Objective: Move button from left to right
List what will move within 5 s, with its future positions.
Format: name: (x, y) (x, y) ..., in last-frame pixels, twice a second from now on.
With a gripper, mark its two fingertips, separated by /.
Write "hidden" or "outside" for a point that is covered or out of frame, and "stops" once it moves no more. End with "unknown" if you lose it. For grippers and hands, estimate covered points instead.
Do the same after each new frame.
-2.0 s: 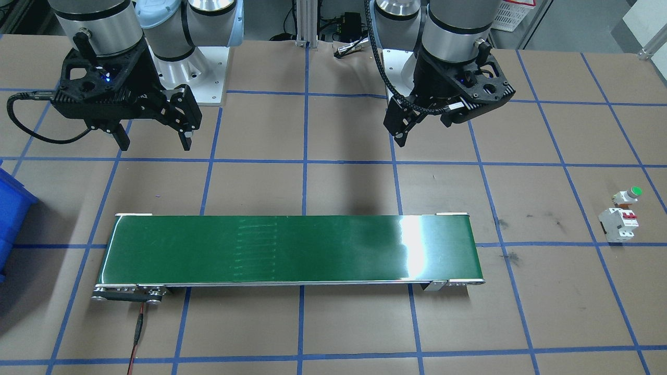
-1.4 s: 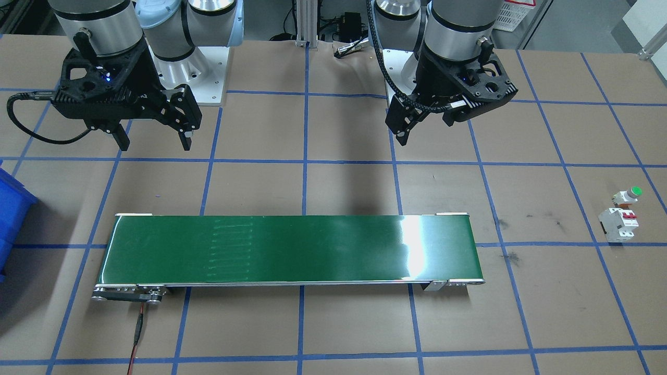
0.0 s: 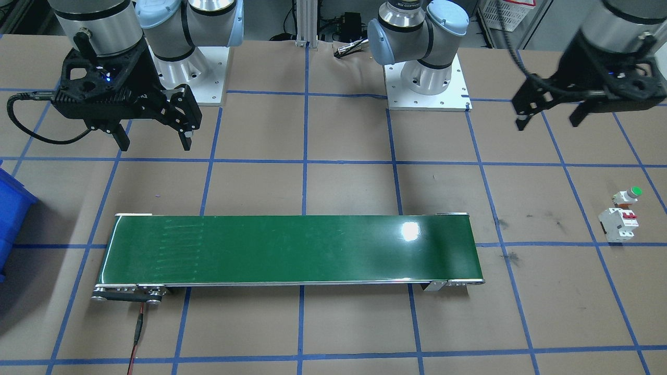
green push button with white body: (627, 196) (627, 196) (627, 196) (627, 196) (627, 196) (627, 196) (627, 196) (636, 195) (611, 198) (582, 203) (550, 206)
right gripper: (520, 129)/(574, 126) (587, 119)/(639, 120) (598, 144)/(644, 144) (610, 169)/(648, 167) (620, 192)/(652, 190) (619, 195)/(644, 193) (617, 198)/(637, 196) (626, 197)/(644, 196) (601, 201)/(620, 199) (570, 205)/(591, 202) (539, 208)/(559, 206)

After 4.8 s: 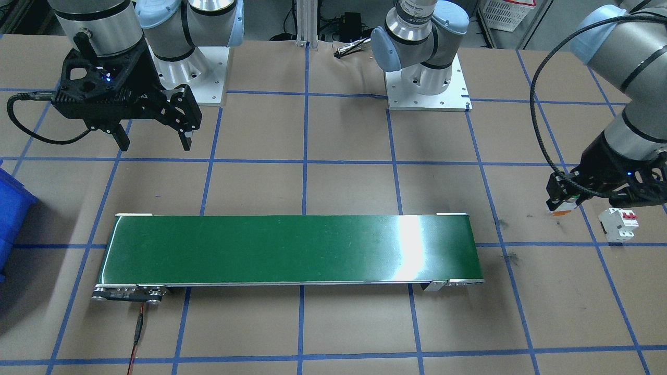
green push button with white body: (565, 205) (529, 207) (494, 209) (459, 211) (452, 223) (445, 234) (436, 239) (417, 240) (397, 240) (377, 241) (357, 241)
left gripper: (125, 149)/(188, 149) (125, 149)/(188, 149) (125, 149)/(188, 149) (125, 149)/(188, 149) (125, 149)/(188, 149) (125, 149)/(188, 149) (125, 149)/(188, 149) (125, 150)/(187, 150) (124, 150)/(187, 150) (126, 152)/(188, 152) (137, 157)/(196, 157)
right gripper: (552, 207)/(574, 204) (521, 208)/(537, 210) (489, 209)/(501, 215) (458, 211)/(465, 221) (452, 221)/(457, 233) (445, 230)/(449, 244) (436, 228)/(447, 256) (437, 224)/(451, 255) (440, 220)/(456, 252) (441, 213)/(462, 245) (436, 198)/(474, 220)

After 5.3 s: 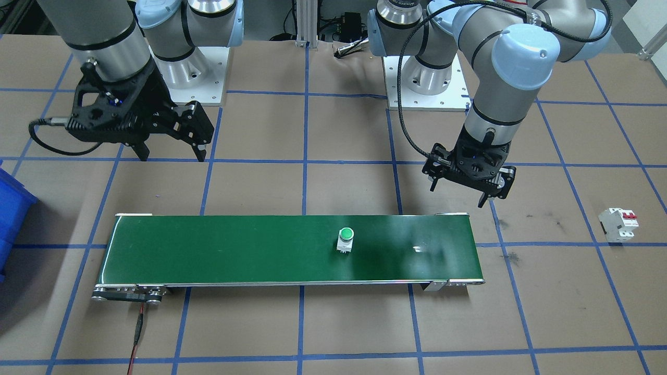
green push button with white body: (345, 241) (326, 241) (306, 241) (282, 241) (258, 241) (235, 241) (213, 243) (197, 243) (189, 243) hidden hidden
left gripper: (144, 159)/(201, 160) (143, 188)/(199, 189) (148, 212)/(201, 214) (167, 223)/(217, 225) (186, 234)/(232, 236) (194, 239)/(236, 242) (195, 240)/(230, 245) (188, 242)/(212, 245) (183, 243)/(200, 244) outside outside
right gripper: (432, 190)/(480, 206) (438, 171)/(488, 178) (440, 155)/(492, 155) (432, 148)/(485, 146) (423, 141)/(478, 137) (420, 134)/(476, 129) (421, 127)/(478, 122) (422, 122)/(479, 117) stops

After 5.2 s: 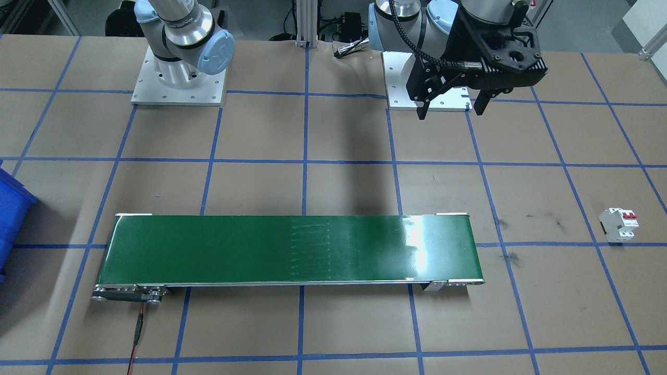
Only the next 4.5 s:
left gripper: outside outside outside outside outside outside outside (33, 132)/(96, 139) (87, 130)/(150, 133) (123, 131)/(185, 130)

